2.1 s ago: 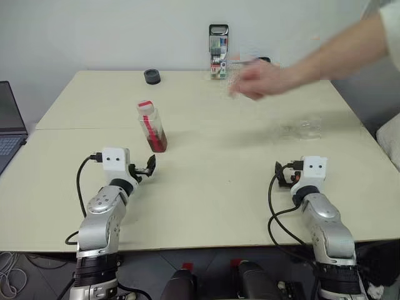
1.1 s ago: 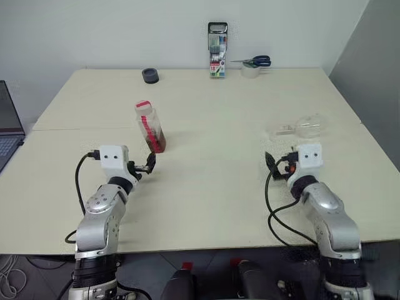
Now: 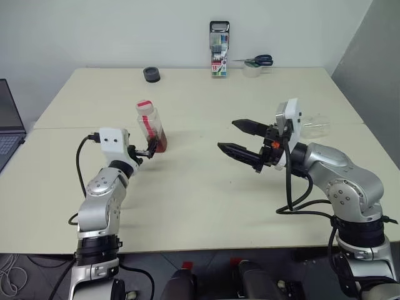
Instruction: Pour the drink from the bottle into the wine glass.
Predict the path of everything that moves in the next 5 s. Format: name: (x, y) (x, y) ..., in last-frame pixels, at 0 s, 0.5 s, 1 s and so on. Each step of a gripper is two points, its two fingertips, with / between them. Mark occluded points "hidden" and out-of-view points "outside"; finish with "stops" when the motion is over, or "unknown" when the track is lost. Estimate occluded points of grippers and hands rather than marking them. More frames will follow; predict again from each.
clear bottle with amber drink: (152, 128) (152, 128) (152, 128) (151, 128) (152, 130) (174, 138) (213, 152) (216, 149) (217, 149) (220, 151) (223, 152)
white bottle cap with red stripe: (145, 107) (145, 107) (145, 107) (144, 107) (145, 108) (170, 115) (213, 128) (218, 126) (219, 126) (222, 127) (225, 128)
left gripper: (120, 136)/(156, 136) (124, 118)/(159, 118) (128, 116)/(164, 115) (131, 114)/(162, 114) (138, 116)/(160, 115) (166, 121)/(184, 126) (215, 132)/(228, 147) (220, 130)/(231, 145) (221, 130)/(232, 145) (225, 131)/(236, 148) (230, 133)/(239, 150)
right gripper: (217, 144)/(231, 122) (217, 141)/(233, 119) (217, 139)/(234, 118) (218, 137)/(235, 117) (219, 135)/(237, 115) (218, 131)/(236, 111) (208, 130)/(227, 109) (198, 130)/(218, 112) (206, 125)/(216, 114) (212, 129)/(224, 112) (218, 133)/(232, 110)

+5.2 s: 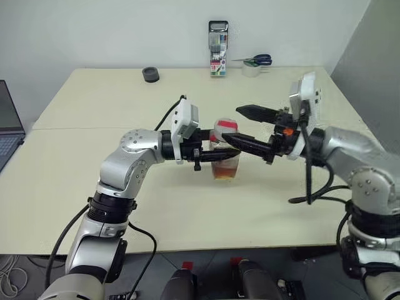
clear bottle with amber drink: (225, 152) (225, 151) (225, 152) (228, 161) (227, 158) (226, 151) (224, 147) (222, 143) (224, 144) (226, 146) (229, 149)
white bottle cap with red stripe: (226, 128) (227, 127) (228, 127) (230, 135) (229, 131) (227, 125) (225, 120) (223, 114) (225, 115) (228, 118) (231, 121)
left gripper: (233, 133)/(241, 151) (232, 132)/(241, 150) (232, 133)/(241, 151) (236, 143)/(244, 163) (236, 139)/(244, 159) (234, 133)/(242, 152) (233, 129)/(241, 147) (231, 125)/(239, 143) (233, 126)/(241, 144) (235, 128)/(244, 147) (237, 130)/(246, 149)
right gripper: (221, 135)/(236, 109) (213, 131)/(228, 113) (210, 128)/(221, 114) (206, 141)/(207, 114) (220, 138)/(228, 109) (204, 132)/(220, 105) (203, 127)/(213, 104) (203, 121)/(206, 103) (204, 122)/(206, 101) (204, 124)/(213, 99) (204, 126)/(219, 97)

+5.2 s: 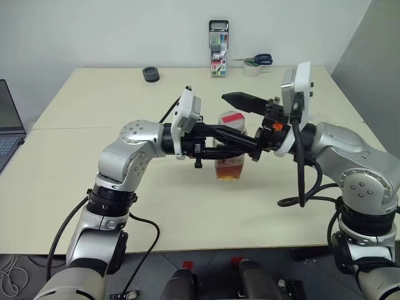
clear bottle with amber drink: (230, 149) (229, 149) (229, 149) (228, 149) (227, 149) (227, 148) (227, 149) (226, 151) (221, 154) (228, 159) (227, 154)
white bottle cap with red stripe: (232, 122) (231, 123) (232, 123) (230, 124) (229, 124) (230, 123) (230, 123) (228, 124) (222, 127) (230, 134) (229, 128)
left gripper: (238, 131)/(247, 150) (238, 131)/(247, 150) (238, 131)/(247, 149) (237, 131)/(245, 150) (236, 131)/(245, 150) (236, 131)/(245, 149) (236, 131)/(245, 150) (235, 133)/(244, 152) (232, 136)/(238, 157) (238, 142)/(246, 164) (236, 136)/(244, 157)
right gripper: (204, 127)/(221, 96) (213, 126)/(229, 101) (223, 124)/(234, 105) (232, 113)/(235, 109) (230, 117)/(235, 106) (221, 134)/(234, 106) (221, 132)/(230, 113) (221, 134)/(226, 114) (219, 138)/(210, 115) (249, 149)/(241, 119) (214, 144)/(225, 114)

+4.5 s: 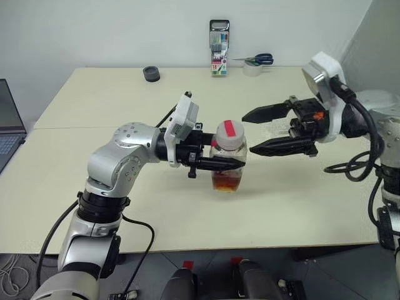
clear bottle with amber drink: (228, 159) (227, 154) stops
white bottle cap with red stripe: (230, 134) (229, 128) stops
left gripper: (238, 142)/(246, 164) (236, 136)/(244, 157) (234, 136)/(242, 156) stops
right gripper: (249, 149)/(241, 119) (214, 144)/(225, 114) (214, 137)/(230, 109) (223, 140)/(238, 112) (230, 142)/(244, 115) (229, 144)/(241, 116) (219, 137)/(232, 109) (220, 132)/(234, 104) (222, 133)/(237, 106) (225, 133)/(239, 106) (228, 133)/(241, 106)

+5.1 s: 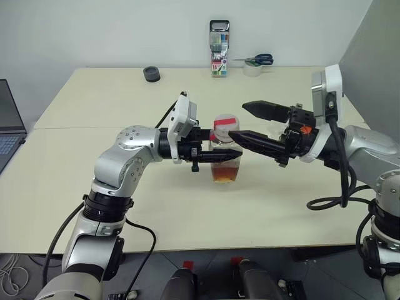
clear bottle with amber drink: (226, 151) (226, 151) (226, 151) (225, 150) (224, 150) (223, 149) (217, 146) (177, 117) (135, 114) (125, 124) (127, 126)
white bottle cap with red stripe: (226, 126) (227, 126) (227, 125) (242, 116) (273, 145) (278, 164) (279, 165) stops
left gripper: (234, 134)/(243, 153) (234, 133)/(243, 153) (234, 134)/(243, 153) (234, 133)/(243, 152) (234, 133)/(242, 152) (232, 132)/(241, 151) (225, 129)/(234, 148) (174, 103)/(191, 111) (121, 102)/(143, 101) (108, 111)/(131, 109) (113, 121)/(136, 120)
right gripper: (228, 133)/(242, 106) (210, 140)/(223, 111) (212, 129)/(222, 112) (229, 122)/(238, 105) (262, 145)/(278, 138) (268, 160)/(287, 154) (261, 147)/(283, 131) (239, 149)/(252, 124) (219, 132)/(233, 107) (213, 130)/(228, 104) (215, 131)/(231, 107)

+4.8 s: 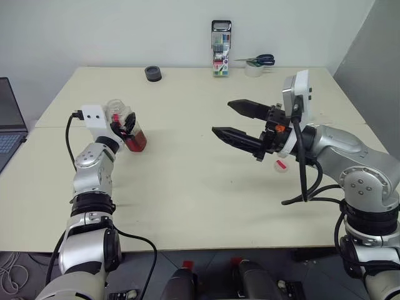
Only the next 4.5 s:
clear bottle with amber drink: (127, 126) (128, 126) (129, 126) (129, 126) (121, 127) (120, 128) stops
clear wine glass: (299, 128) (299, 128) (299, 128) (299, 128) (299, 128) (298, 128) (295, 127) (292, 123) (275, 107) (257, 111)
left gripper: (111, 114)/(134, 112) (116, 131)/(140, 133) (121, 148)/(146, 154) (152, 153)/(173, 168) (194, 138)/(208, 163) (195, 138)/(208, 163) (195, 137)/(207, 163) (195, 137)/(207, 163) (192, 144)/(204, 169) (182, 148)/(198, 170)
right gripper: (212, 129)/(227, 103) (219, 135)/(235, 112) (226, 141)/(243, 120) (247, 146)/(267, 136) (282, 126)/(299, 133) (284, 119)/(293, 136) (286, 121)/(292, 132) (288, 120)/(289, 126) (267, 117)/(271, 119) (252, 126)/(258, 125)

